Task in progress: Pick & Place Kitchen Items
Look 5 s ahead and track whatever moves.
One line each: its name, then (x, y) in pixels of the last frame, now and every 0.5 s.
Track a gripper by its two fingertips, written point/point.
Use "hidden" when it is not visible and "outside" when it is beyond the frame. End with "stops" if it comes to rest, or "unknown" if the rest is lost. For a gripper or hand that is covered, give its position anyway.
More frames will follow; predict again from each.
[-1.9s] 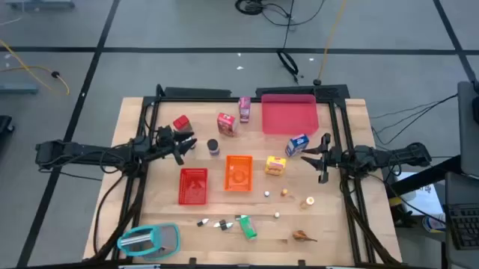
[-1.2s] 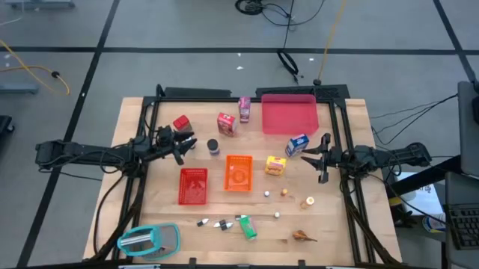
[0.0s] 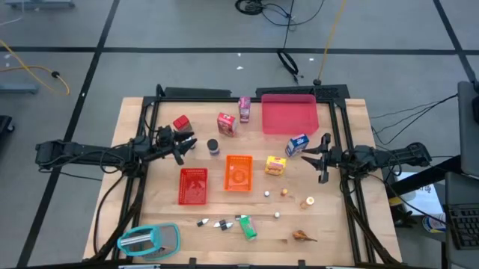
blue carton: (297, 145) (297, 145) (297, 145) (297, 145) (297, 145) (297, 145) (297, 145) (296, 145) (297, 142) (298, 138) (297, 130)
robot's right gripper: (301, 156)/(302, 151) (305, 152)/(305, 147) (302, 133)/(308, 124) (304, 107)/(316, 96) (307, 133)/(312, 119) (303, 150)/(304, 136) (300, 151)/(299, 137) (296, 148)/(294, 135) (297, 146)/(297, 139) (298, 140)/(298, 139) (301, 127)/(302, 127)

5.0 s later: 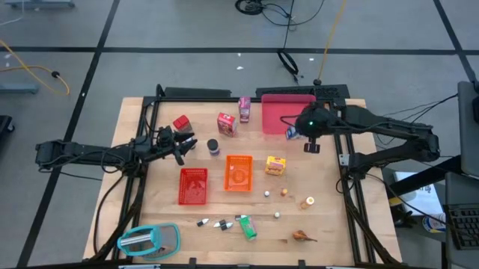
blue carton: (297, 130) (301, 111) (305, 101) stops
robot's right gripper: (301, 127)/(302, 127) (305, 108)/(305, 108) (307, 99)/(307, 99) (309, 97)/(309, 97) (305, 98)/(305, 98) (305, 97)/(306, 96) (304, 98)/(308, 92) (295, 107)/(300, 99) (287, 143)/(289, 133) (281, 161)/(284, 147) (281, 165)/(283, 150)

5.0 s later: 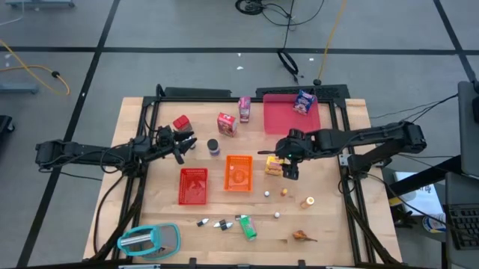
yellow carton: (275, 166) (275, 166) (275, 166) (276, 167) (282, 144) (288, 126) (296, 116) (302, 107) (304, 108) stops
robot's right gripper: (281, 165)/(283, 150) (279, 170)/(282, 156) (278, 169)/(280, 159) (280, 166)/(280, 161) (284, 145)/(286, 140) (293, 125)/(295, 120) (302, 109)/(305, 105) (305, 108)/(307, 104) (307, 108)/(310, 105) (309, 110)/(313, 106) (310, 110)/(317, 103)

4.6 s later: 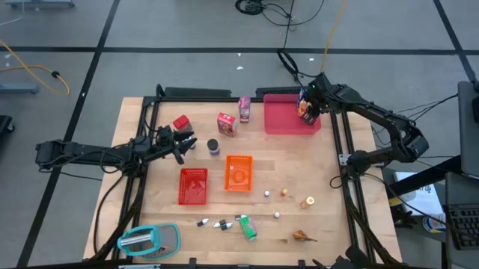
robot's right gripper: (309, 110)/(313, 106) (309, 112)/(316, 104) (310, 109)/(317, 101) (307, 122)/(312, 114) (306, 158)/(308, 149) (309, 182)/(311, 173) (311, 196)/(313, 187) (312, 201)/(315, 192) (309, 206)/(312, 196) stops

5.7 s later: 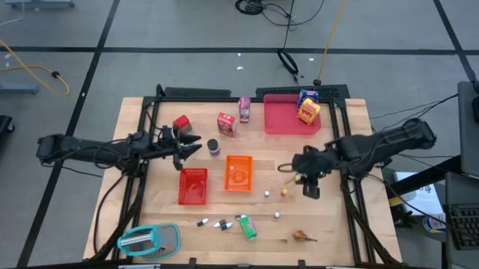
orange squeeze bottle with white cap: (294, 180) (281, 172) (276, 172) (275, 172) (275, 172) (276, 172) (274, 170) (262, 164) (245, 160) (234, 156) (233, 155)
robot's left gripper: (202, 138)/(203, 146) (226, 150)/(225, 160) (252, 159)/(252, 169) (268, 165)/(267, 175) (276, 170)/(274, 179) (276, 172)/(276, 177) (276, 171)/(275, 175) (261, 164)/(261, 167) (243, 159)/(243, 162) (233, 156)/(234, 158) (235, 156)/(236, 159)
robot's right gripper: (296, 182)/(297, 176) (282, 173)/(282, 166) (278, 175)/(277, 169) (277, 175)/(276, 168) (277, 175)/(276, 168) (277, 175)/(276, 168) (280, 176)/(279, 167) (288, 175)/(287, 167) (291, 172)/(290, 164) (288, 171)/(288, 163) (287, 171)/(286, 163)

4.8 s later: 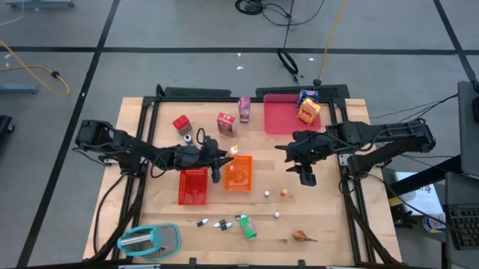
orange squeeze bottle with white cap: (230, 154) (238, 156) (244, 158) stops
spice jar with black lid: (213, 147) hidden hidden hidden hidden (201, 152) (201, 152) (201, 151) hidden hidden hidden
robot's left gripper: (232, 154)/(233, 158) (240, 158)/(241, 161) (246, 159)/(247, 163) (245, 160)/(246, 163) (245, 158)/(246, 165) (243, 159)/(245, 166) (242, 155)/(245, 162) (241, 155)/(244, 162) (241, 153)/(244, 161) (237, 148)/(240, 157) (208, 144)/(210, 153)

